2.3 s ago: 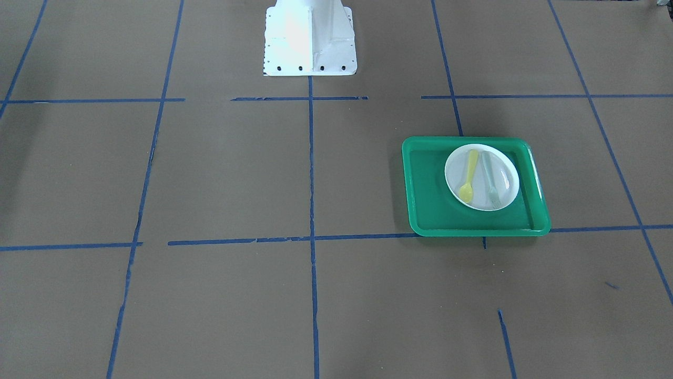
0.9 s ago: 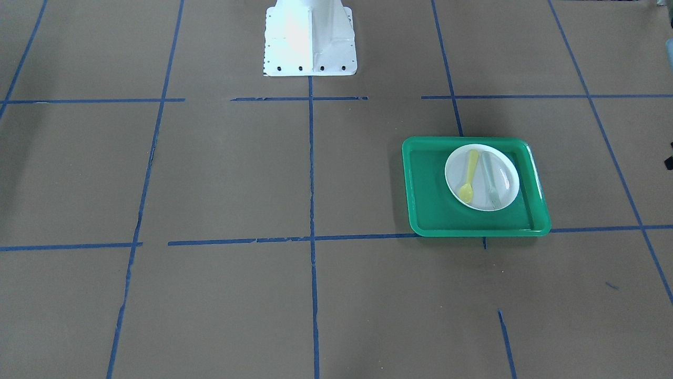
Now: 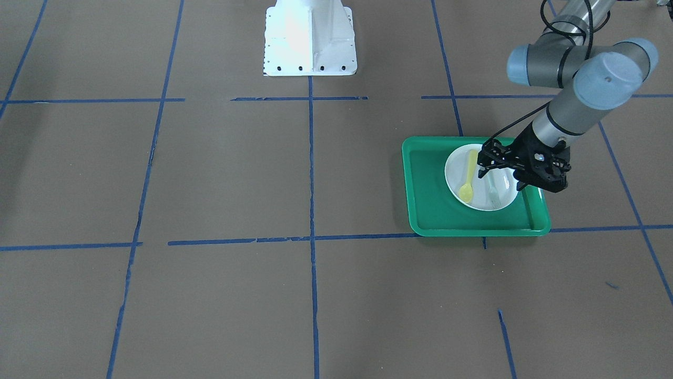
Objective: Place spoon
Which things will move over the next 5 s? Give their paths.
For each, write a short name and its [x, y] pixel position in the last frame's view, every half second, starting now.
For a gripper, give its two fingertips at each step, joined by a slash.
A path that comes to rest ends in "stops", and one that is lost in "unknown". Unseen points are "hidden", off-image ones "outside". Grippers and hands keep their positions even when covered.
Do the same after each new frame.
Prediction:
yellow plastic spoon: [469, 177] [469, 177] [469, 177] [469, 177] [469, 177] [469, 177] [469, 177] [460, 176] [447, 175] [438, 177] [433, 181]
black robot gripper: [481, 175]/[496, 175] [473, 175]/[489, 175] [466, 175]/[483, 176] [460, 176]/[476, 177] [461, 177]/[476, 178] [461, 178]/[476, 178] [464, 178]/[474, 178] [457, 177]/[465, 177] [443, 176]/[451, 175] [434, 178]/[443, 177] [429, 182]/[437, 181]

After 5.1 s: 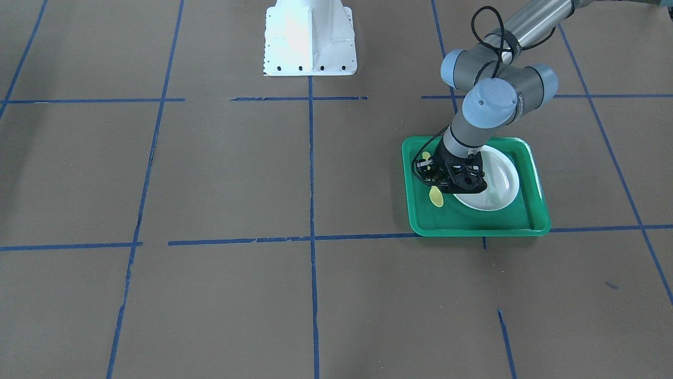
black robot gripper: [428, 182]/[436, 181] [491, 192]/[514, 193] [537, 200]/[571, 201] outside outside outside outside outside outside outside outside

